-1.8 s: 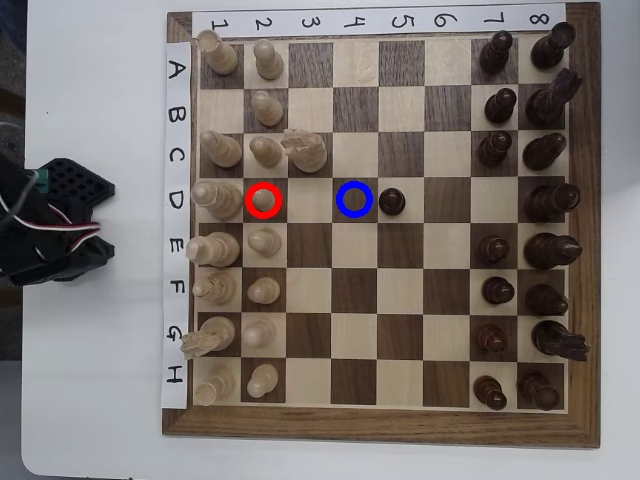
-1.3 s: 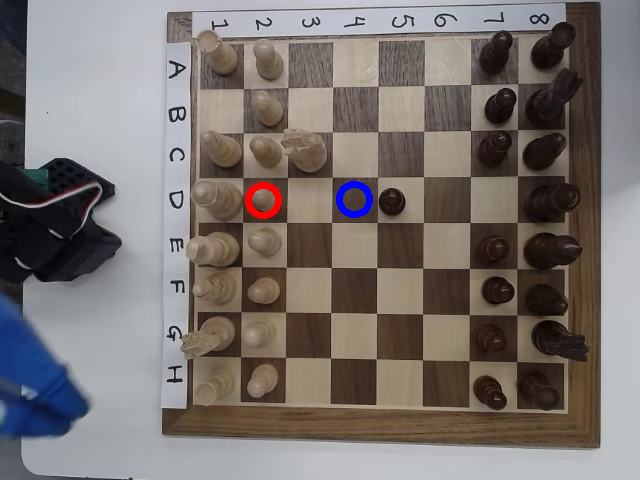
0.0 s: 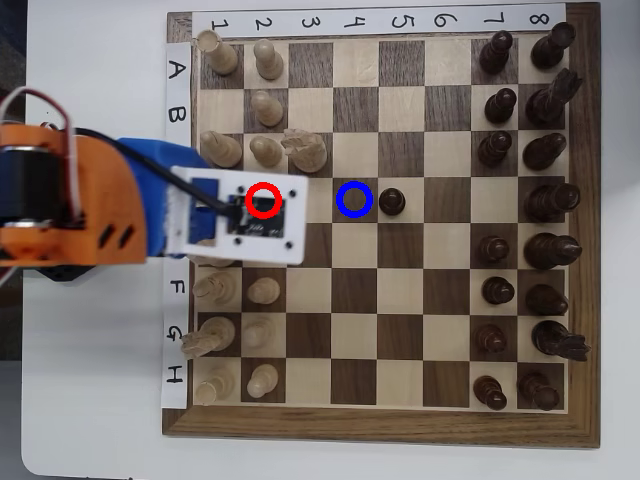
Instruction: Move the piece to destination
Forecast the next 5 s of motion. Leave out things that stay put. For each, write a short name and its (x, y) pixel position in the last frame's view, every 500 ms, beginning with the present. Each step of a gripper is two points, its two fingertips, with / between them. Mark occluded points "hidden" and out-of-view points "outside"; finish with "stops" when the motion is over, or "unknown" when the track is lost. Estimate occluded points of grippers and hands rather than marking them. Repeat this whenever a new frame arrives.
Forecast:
gripper: (235, 198)/(235, 199) (248, 180)/(247, 197) (255, 180)/(253, 211) (259, 183)/(256, 213) (260, 182)/(259, 210) (261, 183)/(259, 209) (267, 177)/(266, 204) (269, 177)/(268, 203) (268, 178)/(268, 186) (269, 185)/(268, 193) (255, 190)/(255, 198)

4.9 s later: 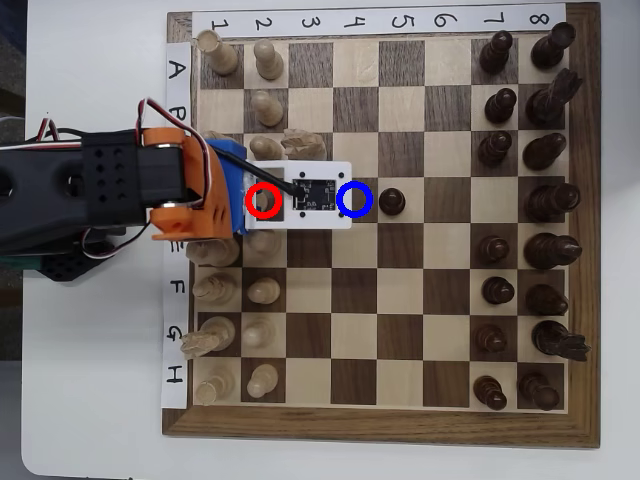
light wooden pawn: (260, 198) (260, 196) (261, 192) (262, 182) (270, 172) (321, 170) hidden hidden (350, 200) stops
gripper: (256, 190)/(255, 198) (261, 187)/(260, 195) (267, 182)/(267, 190) (274, 171)/(274, 181) (291, 160)/(291, 171) (347, 157)/(346, 168) (371, 165)/(370, 174) (357, 181)/(357, 190) (343, 190)/(342, 198) (351, 191)/(350, 199) (360, 191)/(359, 199)

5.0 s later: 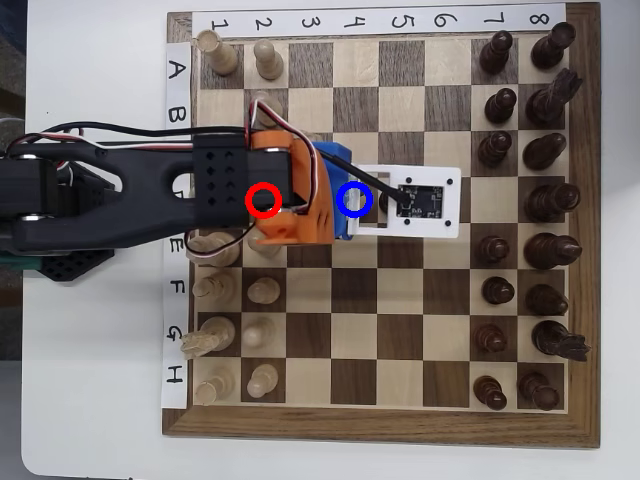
gripper: (360, 191)/(359, 199) (360, 190)/(359, 198) (361, 186)/(359, 202) (362, 185)/(358, 226) (353, 162)/(351, 219) (348, 135)/(349, 193) (325, 118)/(329, 142) (215, 392)/(215, 393) outside outside (32, 409)/(32, 409)

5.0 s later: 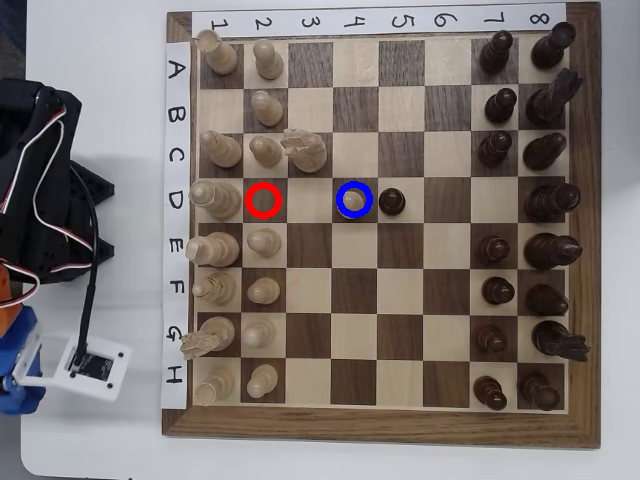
gripper: (32, 409)/(32, 409) (44, 391)/(44, 391) (45, 391)/(45, 391) stops

